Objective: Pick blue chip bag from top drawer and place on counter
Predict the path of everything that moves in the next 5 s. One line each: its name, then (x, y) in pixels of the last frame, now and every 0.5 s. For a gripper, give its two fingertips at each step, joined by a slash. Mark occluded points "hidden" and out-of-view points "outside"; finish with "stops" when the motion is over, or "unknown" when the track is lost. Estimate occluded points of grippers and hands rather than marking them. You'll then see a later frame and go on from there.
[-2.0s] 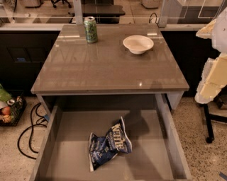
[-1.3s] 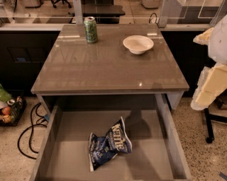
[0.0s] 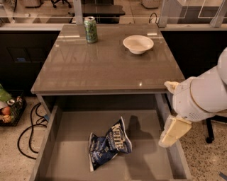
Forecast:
blue chip bag: (109, 145) (109, 145) (109, 145) (109, 145) (109, 145) (109, 145) (109, 145) (109, 147) (108, 145) (107, 142) (107, 140)
robot gripper: (165, 84)/(162, 145) (153, 93)/(148, 151) (140, 100)/(135, 155) (129, 106)/(122, 159) (113, 116)/(106, 166) (112, 117)/(105, 165) (112, 118)/(105, 165) (108, 128)/(104, 153) (107, 132)/(105, 146) (107, 132)/(104, 141) (106, 130)/(104, 139)

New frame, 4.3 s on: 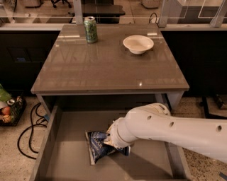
blue chip bag: (107, 142) (107, 141) (107, 139) (106, 136) (104, 128) (102, 110) (102, 77) (102, 73) (102, 67) (100, 60) (94, 57)
robot gripper: (107, 133)/(105, 142) (107, 131)/(104, 140) (106, 129)/(104, 138) (105, 126)/(103, 134) (103, 118)/(100, 126) (100, 99)/(97, 108) (101, 65)/(97, 75) (101, 62)/(97, 72) (102, 56)/(98, 65) (101, 51)/(97, 59) (95, 47)/(91, 55)

